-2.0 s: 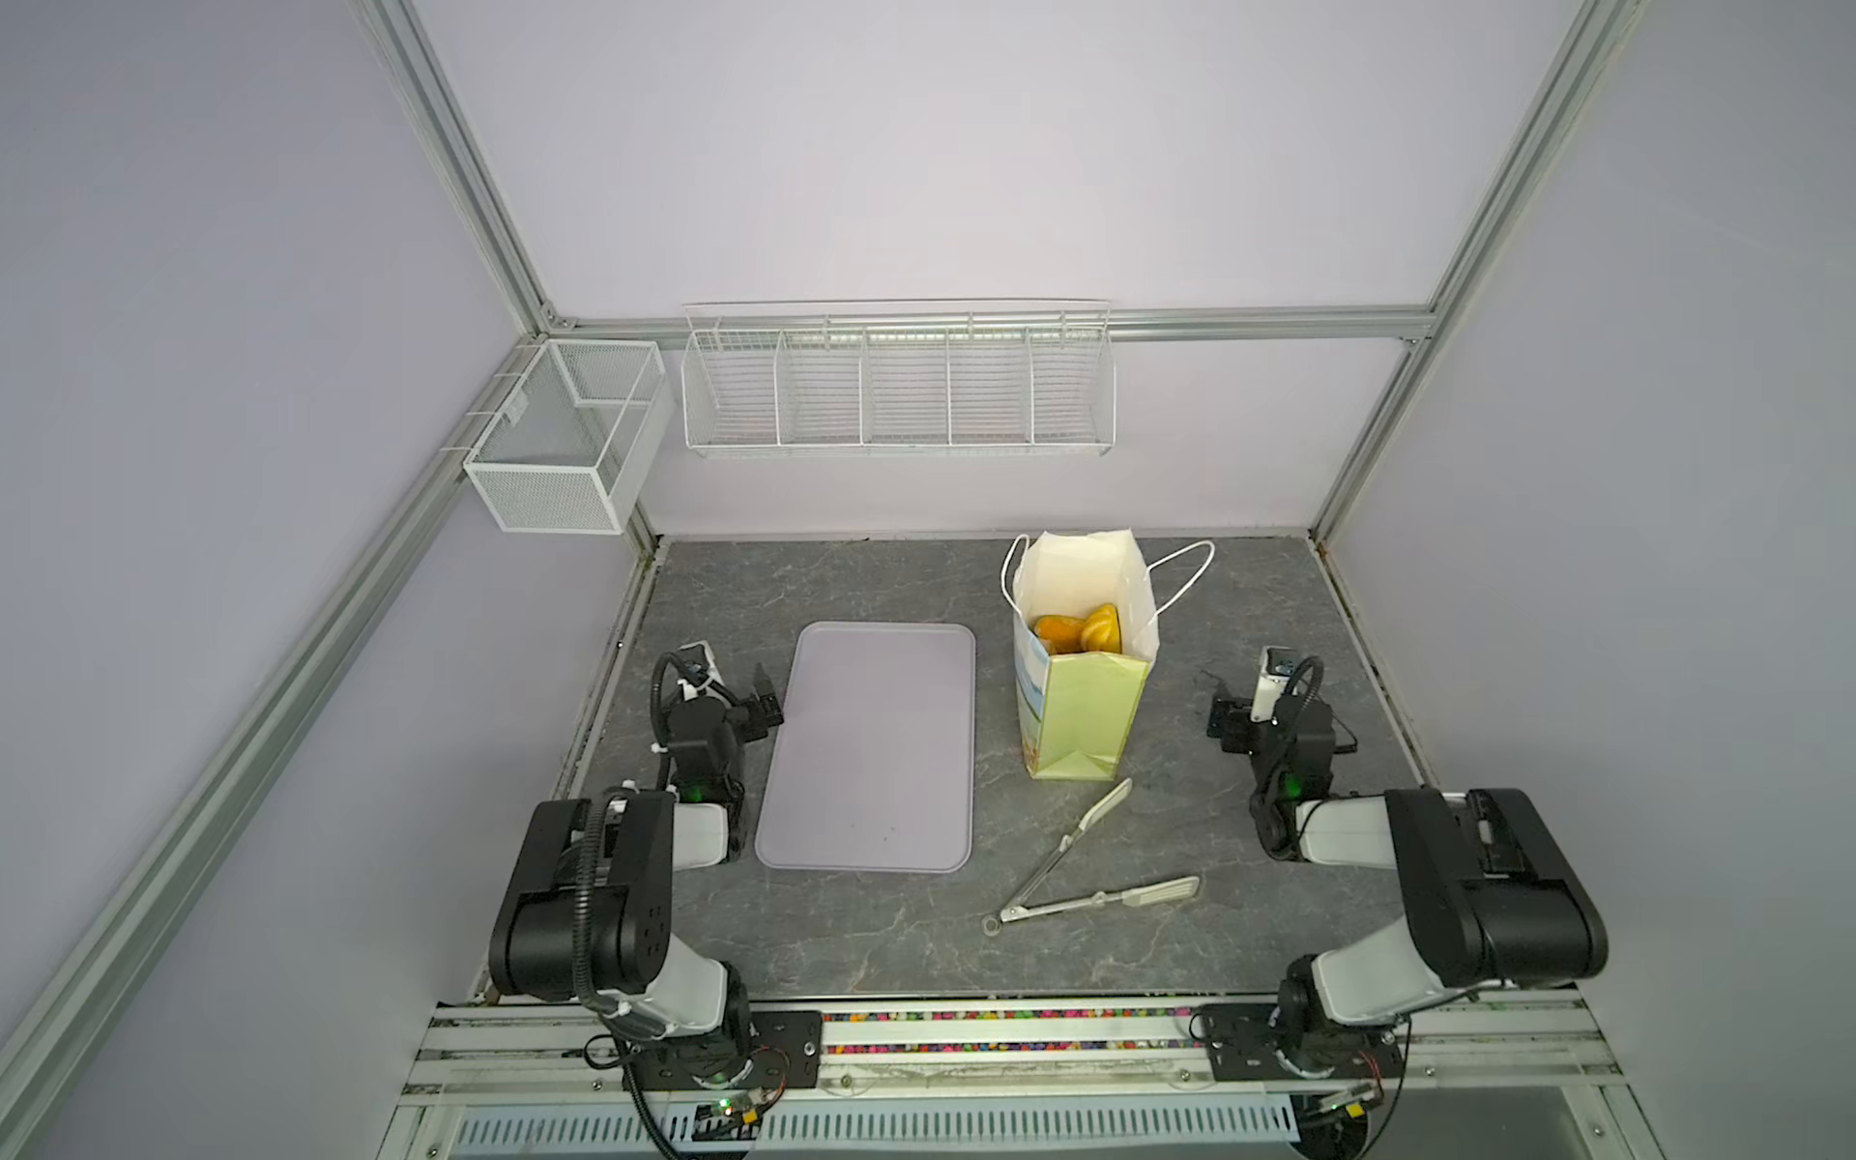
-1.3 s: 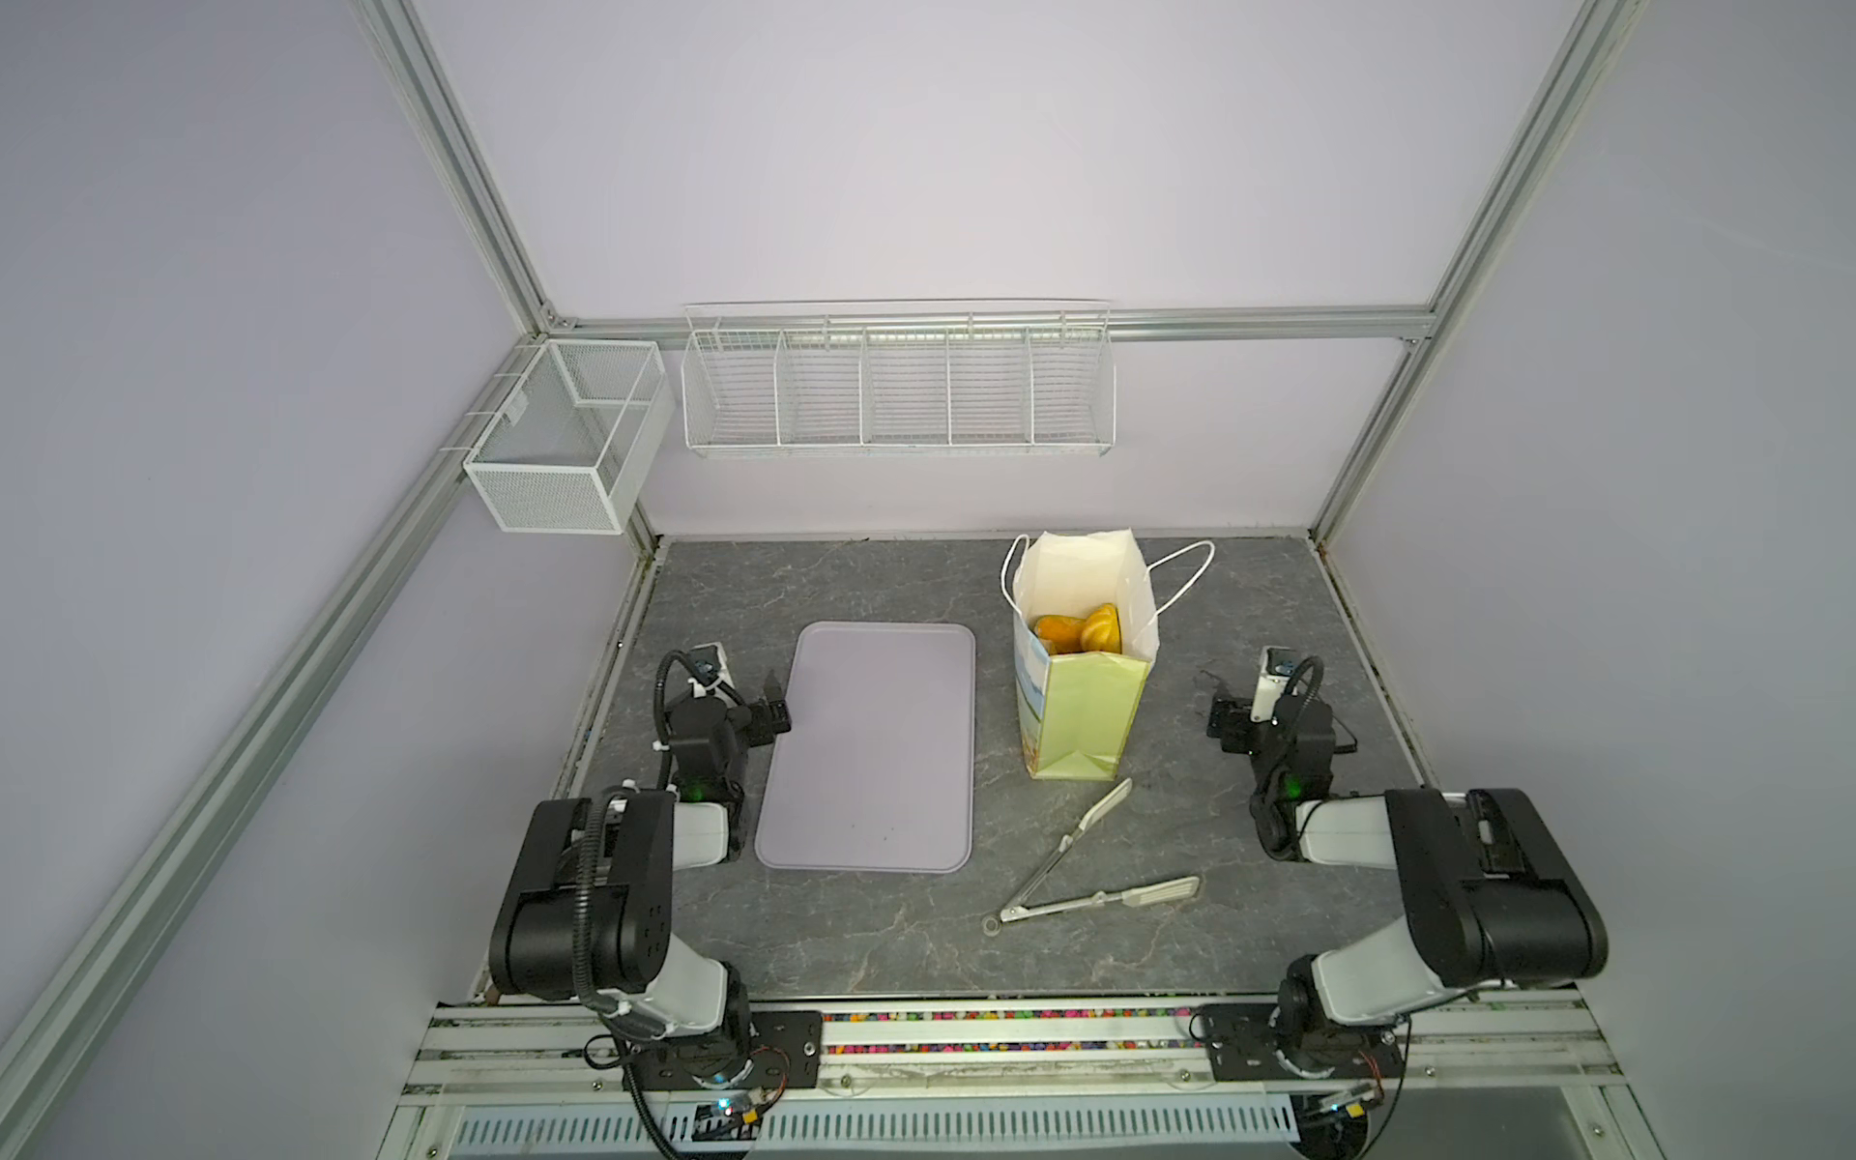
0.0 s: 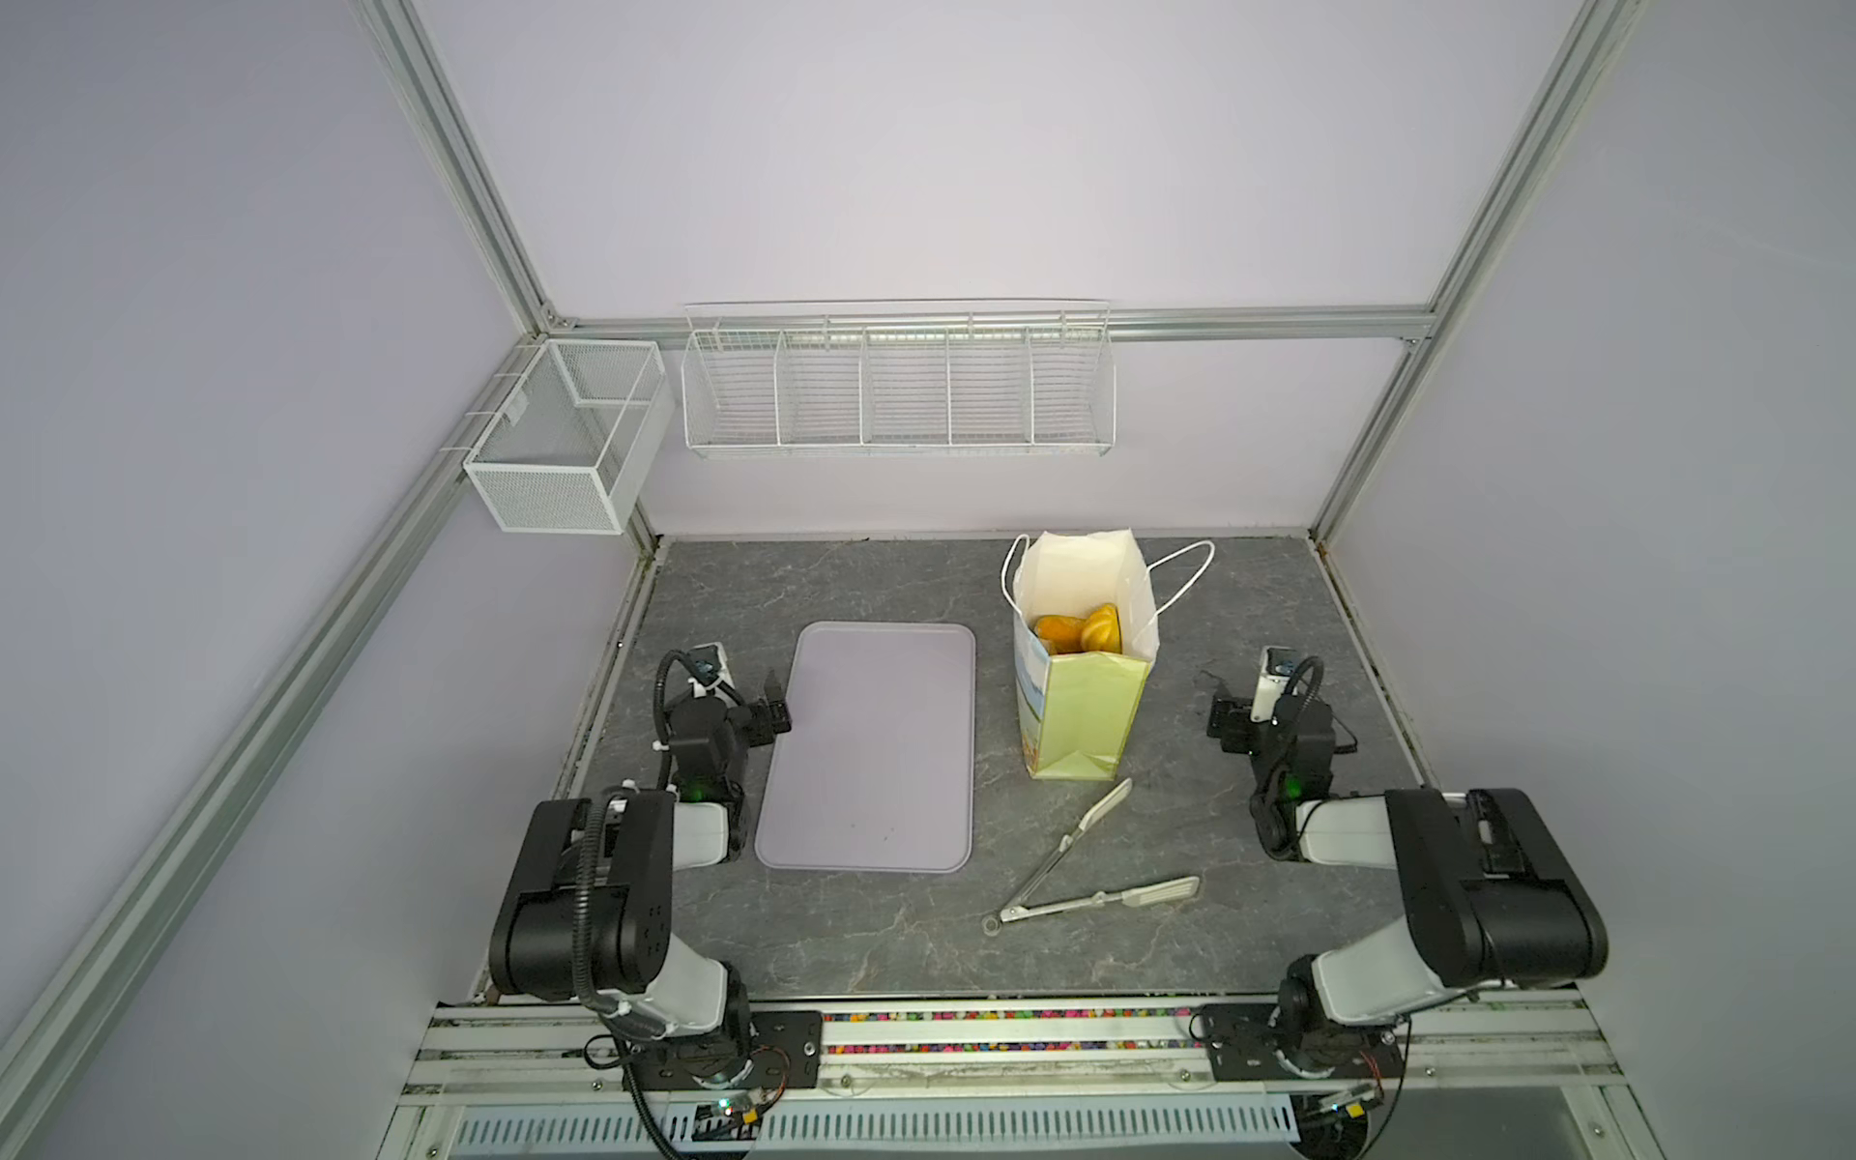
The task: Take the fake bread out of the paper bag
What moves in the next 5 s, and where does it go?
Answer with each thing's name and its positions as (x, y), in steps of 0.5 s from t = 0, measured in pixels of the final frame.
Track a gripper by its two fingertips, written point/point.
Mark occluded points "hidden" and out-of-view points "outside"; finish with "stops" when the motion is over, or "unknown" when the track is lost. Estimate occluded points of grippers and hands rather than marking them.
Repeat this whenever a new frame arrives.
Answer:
paper bag: (1082, 655) (1082, 655) (1082, 655) (1082, 655) (1082, 655) (1082, 655) (1082, 655) (1082, 655) (1082, 655) (1102, 651) (1154, 640)
white-tipped tongs: (1090, 867) (1090, 867) (1090, 867) (1090, 867) (1090, 867) (1090, 877) (1067, 872) (1020, 862) (967, 845) (925, 818) (904, 789)
striped croissant: (1099, 629) (1099, 629) (1099, 629) (1099, 629) (1099, 629) (1099, 629) (1099, 629) (1099, 629) (1099, 629) (1115, 624) (1155, 611)
golden bread roll: (1058, 632) (1058, 632) (1058, 632) (1058, 632) (1058, 632) (1058, 632) (1058, 632) (1058, 632) (1058, 632) (1077, 631) (1124, 628)
left gripper: (739, 684)/(771, 676) (797, 689)/(830, 687) (928, 725)/(963, 737) (1027, 873)/(1041, 911) (1076, 873)/(1105, 922) (1071, 868)/(1092, 904) (1054, 869)/(1064, 888) (1010, 864)/(1020, 877) (955, 850)/(968, 862) (914, 825)/(930, 835) (895, 791)/(914, 798)
right gripper: (1218, 684)/(1253, 690) (1215, 686)/(1247, 691) (1195, 728)/(1221, 731) (1174, 774)/(1186, 803) (1163, 771)/(1174, 803) (1168, 751)/(1180, 785) (1185, 680)/(1204, 719) (1159, 649)/(1184, 688) (1143, 625)/(1165, 659) (1147, 602)/(1165, 628) (1179, 584)/(1190, 602)

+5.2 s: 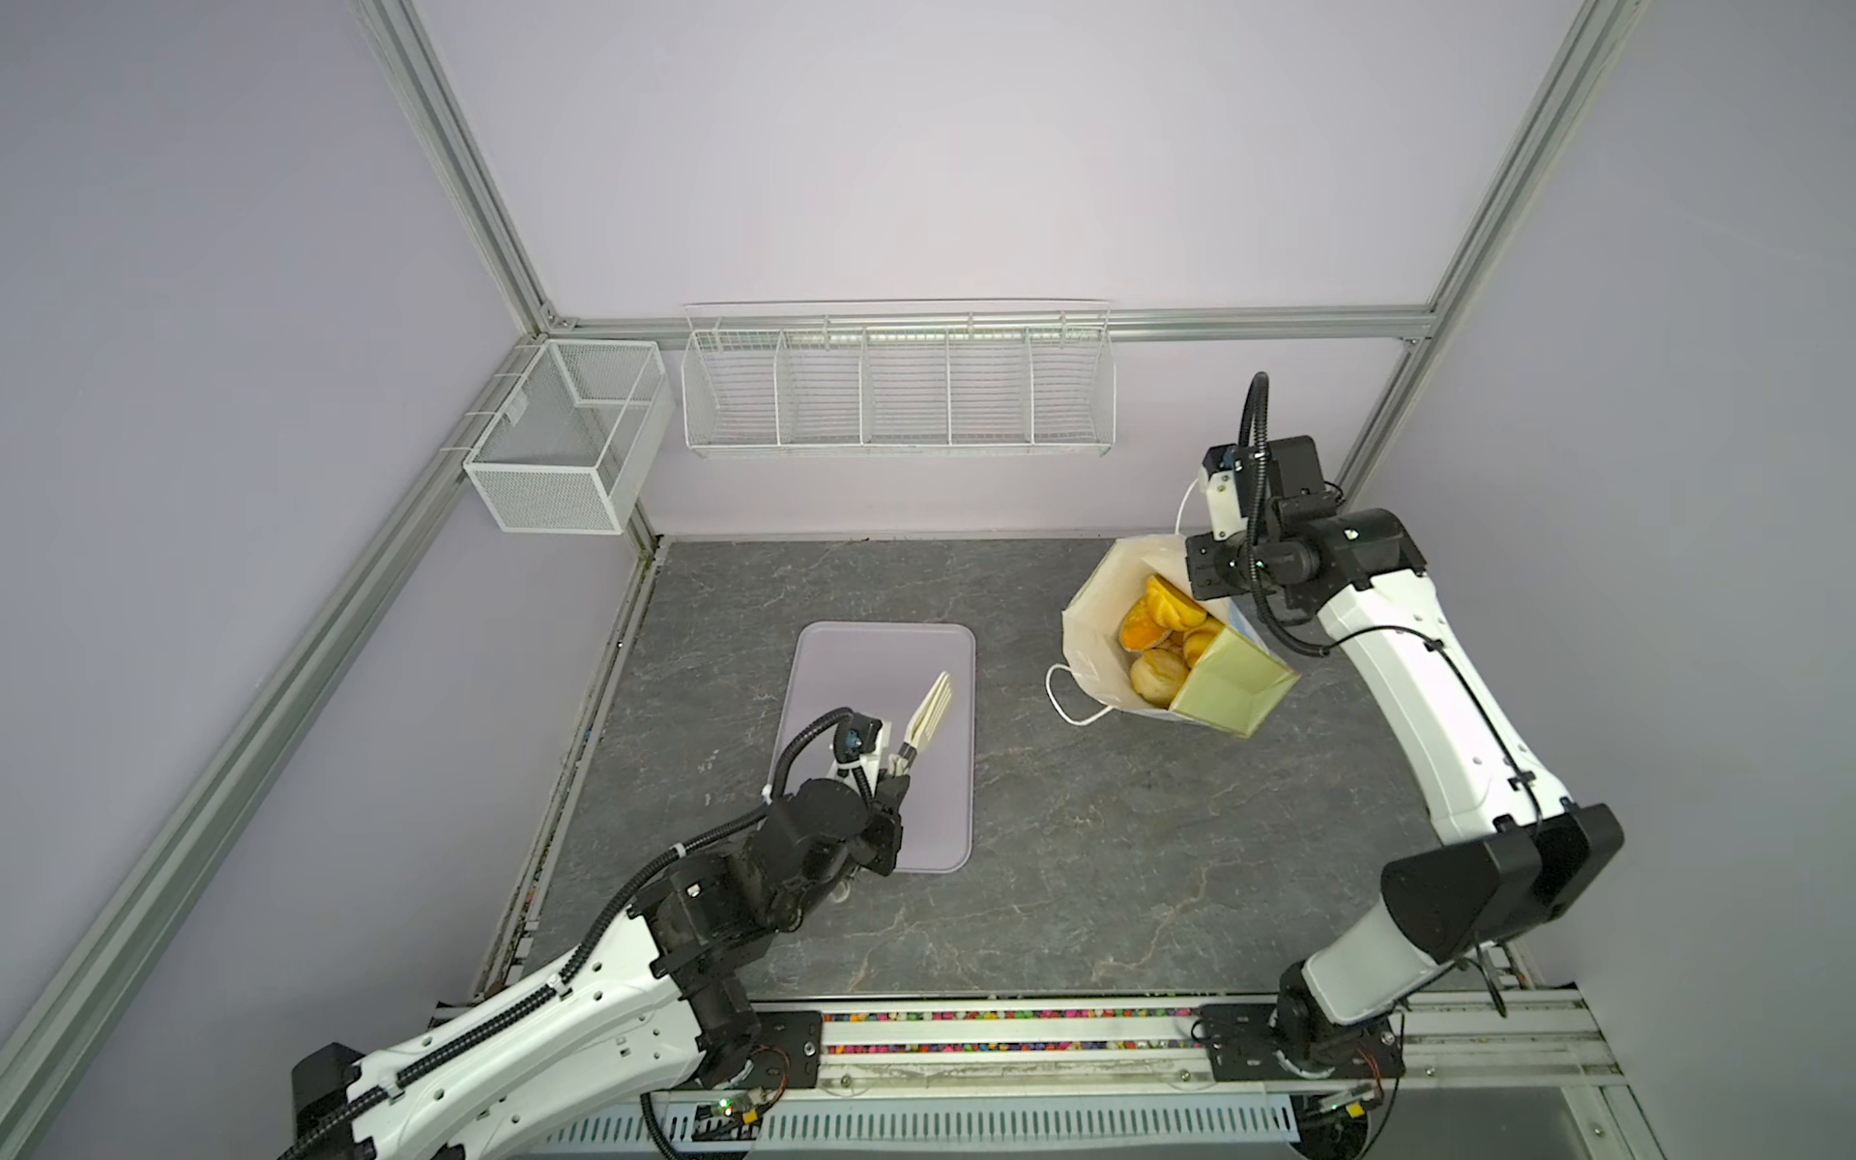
paper bag: (1174, 635) (1124, 685) (1095, 727) (1096, 725) (1101, 725) (1099, 723) (1094, 720) stops
white-tipped tongs: (896, 777) (910, 786) (941, 796) (988, 809) (1014, 786) (1029, 775) (1031, 771) (1016, 770) (982, 787) (913, 778) (882, 734)
striped croissant: (1172, 606) (1114, 662) (1060, 732) (1054, 727) (1056, 724) (1055, 719) (1053, 716) (1056, 716) (1055, 728) (988, 709) (935, 676)
golden bread roll: (1143, 626) (1110, 654) (1087, 684) stops
round pale bun: (1157, 676) (1125, 696) (1112, 728) (1107, 728) (1106, 728) (1103, 726) stops
orange-brown bread piece: (1198, 644) (1158, 671) (1121, 684) (1117, 681) (1117, 681) (1113, 681) (1109, 681) (1108, 681) hidden hidden (1117, 681)
left gripper: (887, 777)/(908, 783) (900, 782)/(921, 793) (931, 789)/(951, 804) (983, 800)/(1000, 814) (1011, 774)/(1029, 789) (1026, 759)/(1048, 775) (1030, 750)/(1053, 767) (1017, 749)/(1037, 764) (978, 775)/(995, 790) (901, 776)/(921, 789) (871, 729)/(891, 739)
right gripper: (1192, 577)/(1201, 592) (1155, 661)/(1167, 677) (1122, 706)/(1133, 720) (1112, 702)/(1124, 716) stops

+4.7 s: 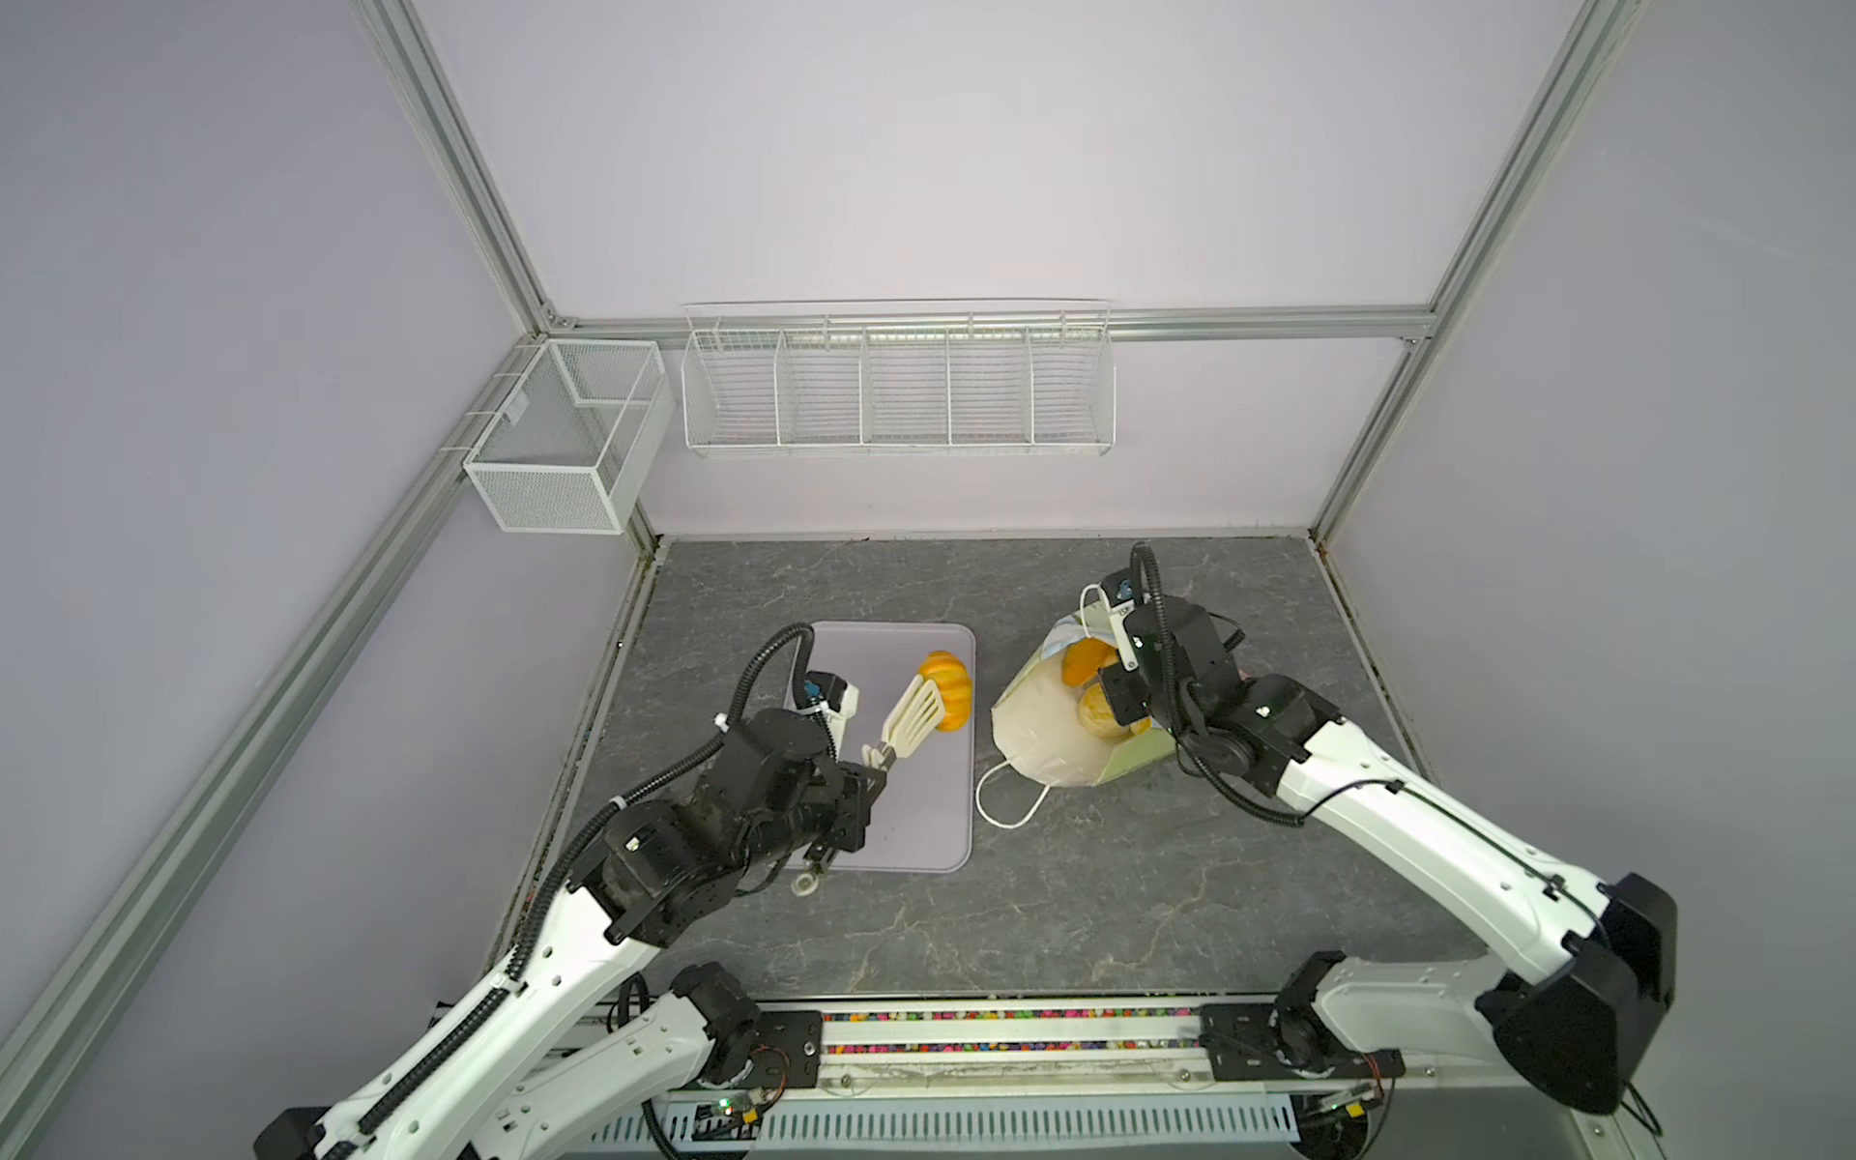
paper bag: (1085, 702) (1087, 713) (1090, 716) (1093, 719) (1093, 719) (1093, 719) (1090, 722) (1097, 726) stops
white-tipped tongs: (879, 766) (885, 713) (911, 687) (911, 687) (900, 685) (885, 687) (934, 771) (989, 775) (1044, 779) (1064, 780) (1079, 768)
golden bread roll: (1087, 664) (1090, 684) (1090, 690) (1090, 693) (1090, 693) (1090, 693) (1087, 696) (1085, 703) (1082, 709) (1087, 710) (1098, 710)
left gripper: (864, 766)/(885, 777) (876, 705)/(896, 713) (899, 679)/(919, 690) (902, 673)/(922, 687) (891, 671)/(914, 683) (876, 676)/(899, 687) (922, 766)/(945, 783) (980, 766)/(1006, 782) (1038, 766)/(1067, 780) (1058, 763)/(1087, 777) (1071, 754)/(1100, 767)
right gripper: (1102, 676)/(1114, 690) (1111, 699)/(1122, 713) (1117, 705)/(1128, 719) (1119, 707)/(1131, 722) (1119, 708)/(1131, 722) (1119, 708)/(1131, 722) (1114, 713)/(1125, 728) (1119, 721)/(1130, 736) stops

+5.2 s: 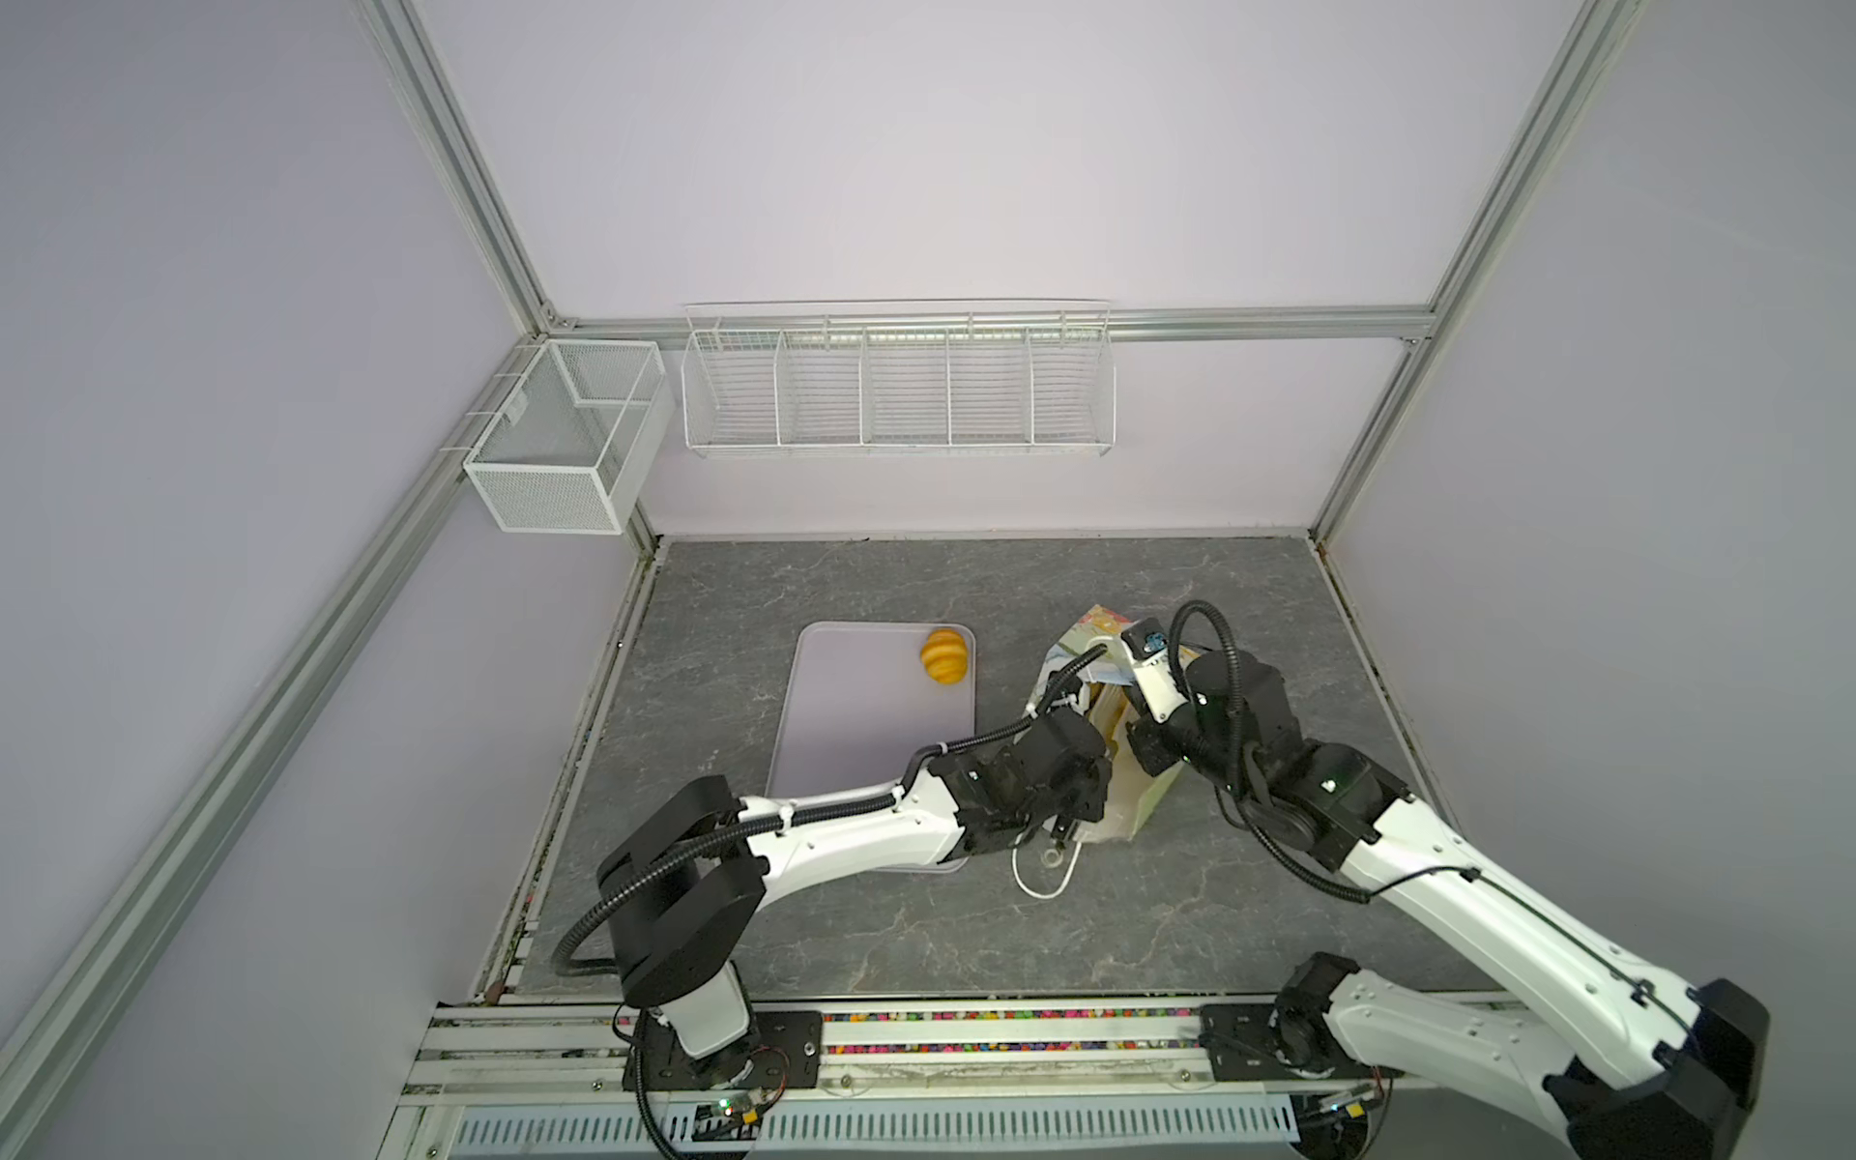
white-tipped tongs: (1085, 763) (1078, 769) (1060, 780) (1051, 781) (1060, 763) (1070, 754) (1065, 755) (1036, 773) (964, 781) (883, 733) (842, 678)
golden bread roll: (1102, 710) (1095, 709) (1082, 703) (1083, 696) (1096, 697) (1107, 697) (1110, 692) (1106, 706) (1051, 712) (941, 670) (873, 641)
orange-brown bread piece: hidden hidden (1116, 698) (1111, 687) (1111, 687) (1111, 687) hidden (1090, 670) stops
left gripper: (1076, 751)/(1105, 763) (1069, 756)/(1094, 767) (1054, 764)/(1074, 775) (1049, 764)/(1071, 780) (1061, 746)/(1086, 763) (1075, 731)/(1104, 749) (1073, 731)/(1100, 749) (1036, 759)/(1057, 775) (953, 778)/(971, 791) (871, 729)/(893, 739) (836, 667)/(862, 673)
right gripper: (1128, 728)/(1140, 742) (1128, 728)/(1140, 742) (1126, 723)/(1137, 738) (1122, 716)/(1134, 731) (1122, 716)/(1134, 731) (1121, 714)/(1133, 728) (1118, 707)/(1130, 722) (1117, 693)/(1128, 707) (1114, 676)/(1126, 691) stops

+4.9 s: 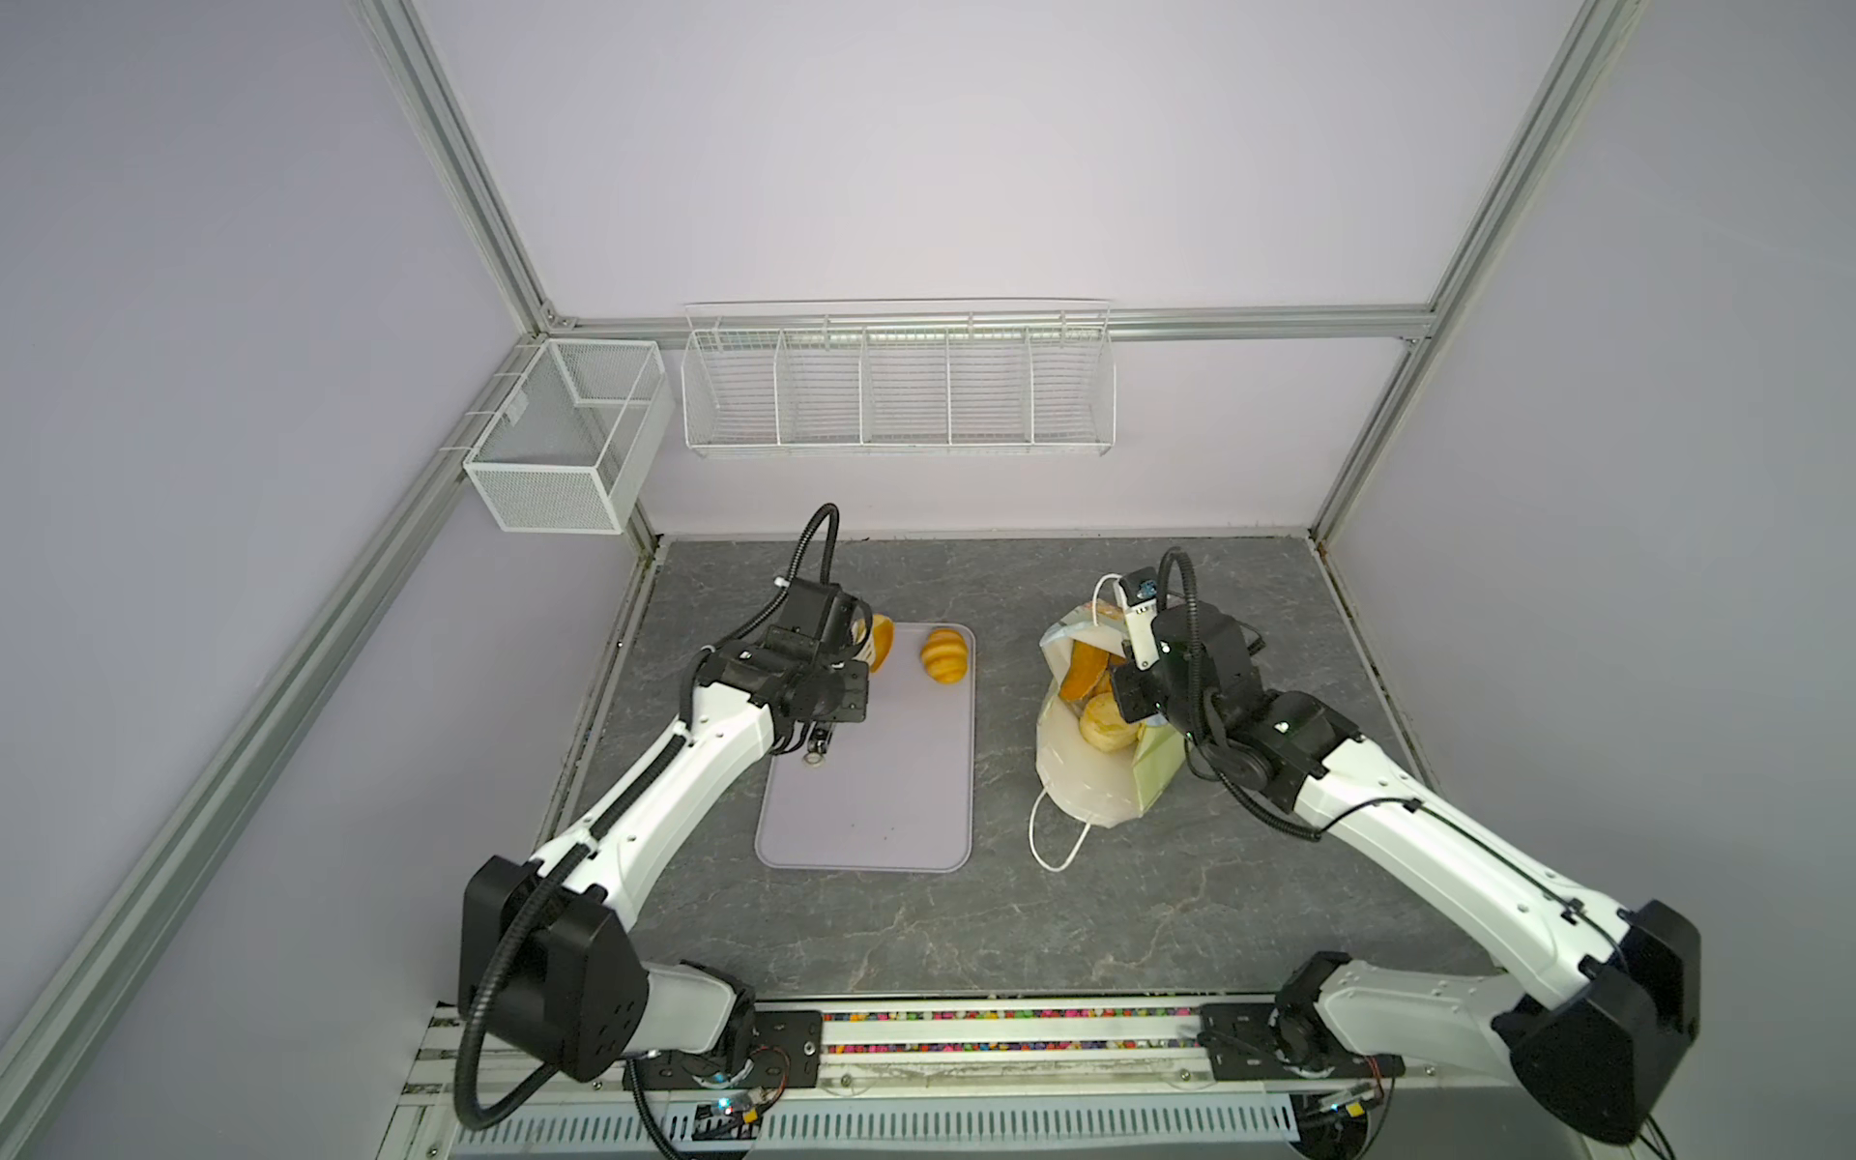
white-tipped tongs: (838, 684) (855, 662) (876, 688) (883, 704) (876, 704) (876, 705) (879, 717) (879, 713) (881, 684) (884, 665) (886, 663)
left gripper: (832, 673)/(858, 679) (850, 652)/(879, 659) (872, 673)/(901, 683) (882, 685)/(909, 698) (879, 684)/(905, 698) (879, 683)/(905, 698) (882, 691)/(908, 705) (881, 689)/(911, 704) (876, 671)/(913, 688) (878, 656)/(918, 671) (879, 651)/(918, 665)

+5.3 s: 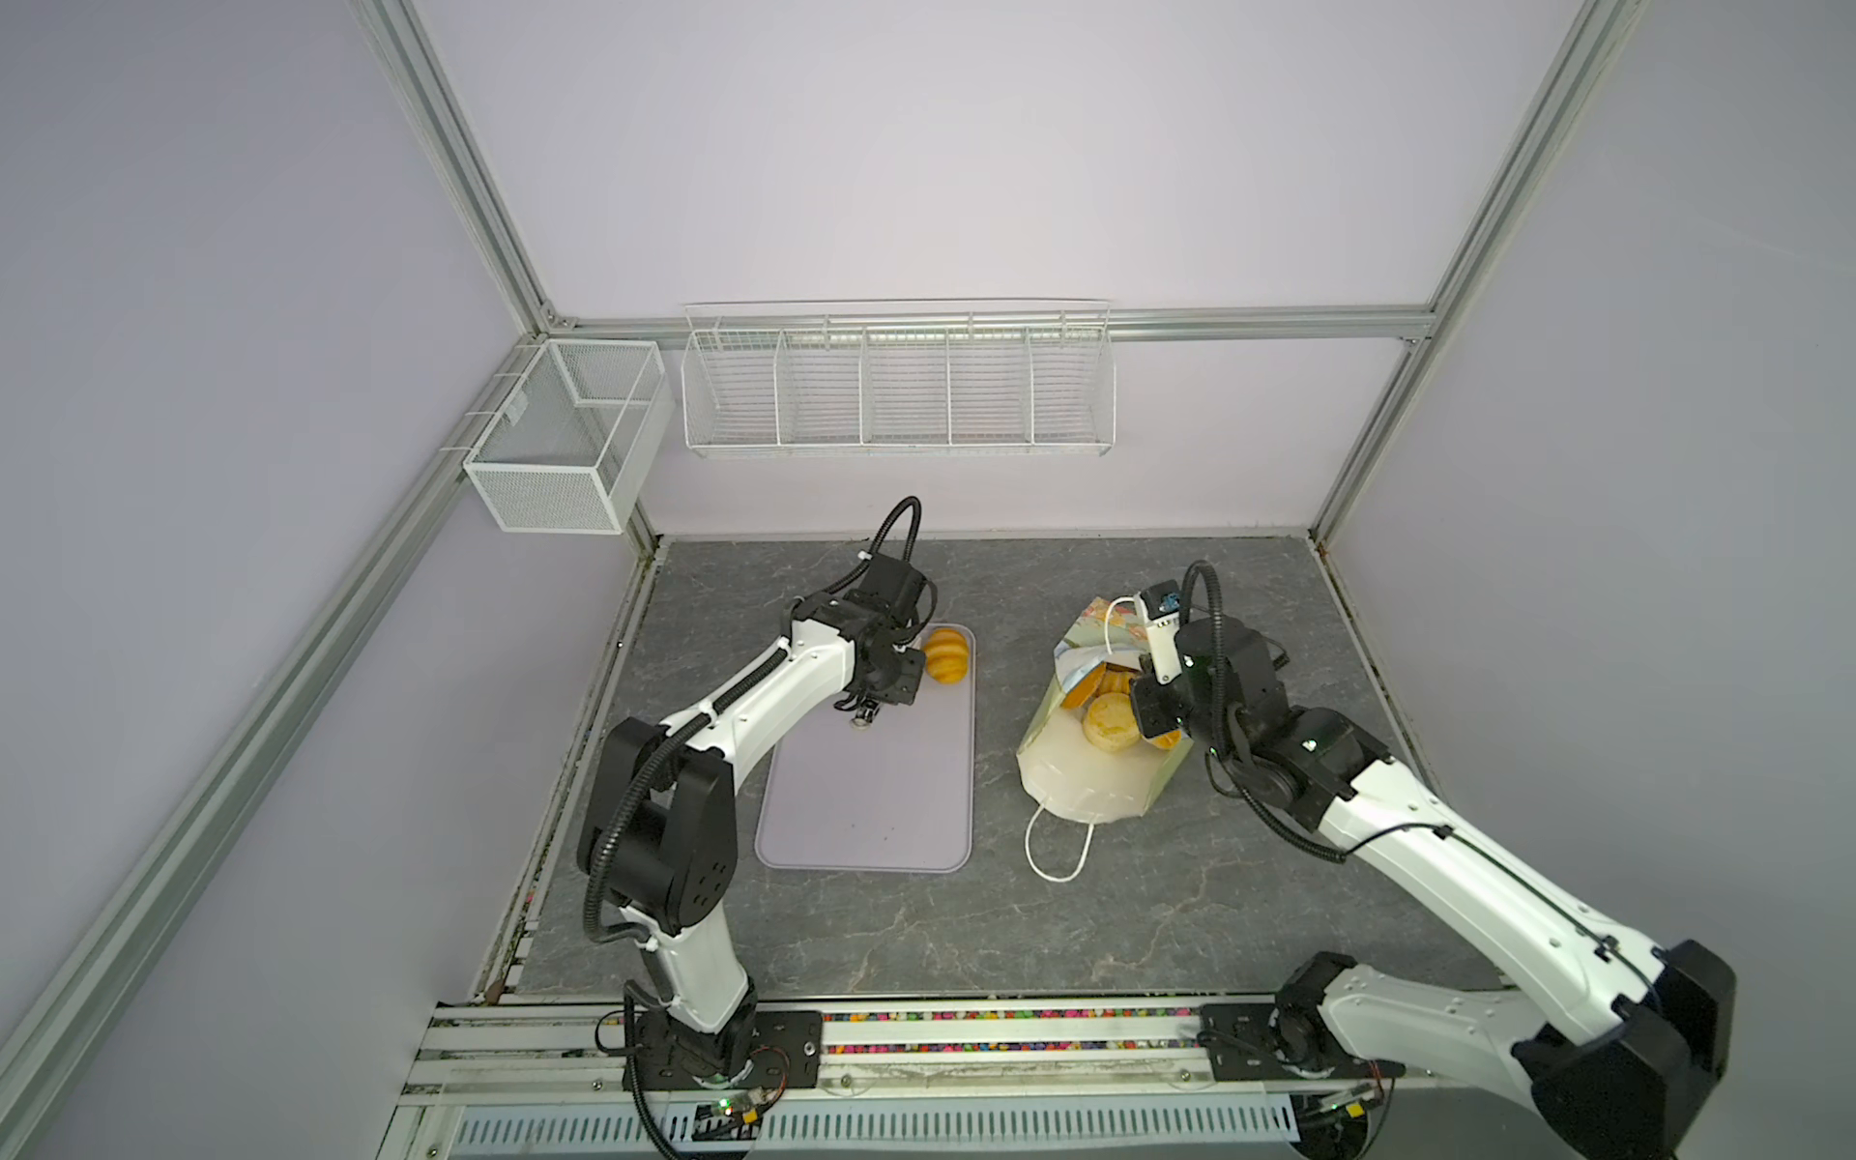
white-tipped tongs: (887, 664) (910, 686) (975, 753) (1047, 780) (1070, 765) stops
left gripper: (879, 650)/(916, 664) (903, 675)/(935, 690) (966, 742)/(988, 760) (1035, 768)/(1056, 789) (1057, 750)/(1078, 768) (1047, 752)/(1068, 768) (1047, 752)/(1069, 766) (1046, 753)/(1068, 768) stops

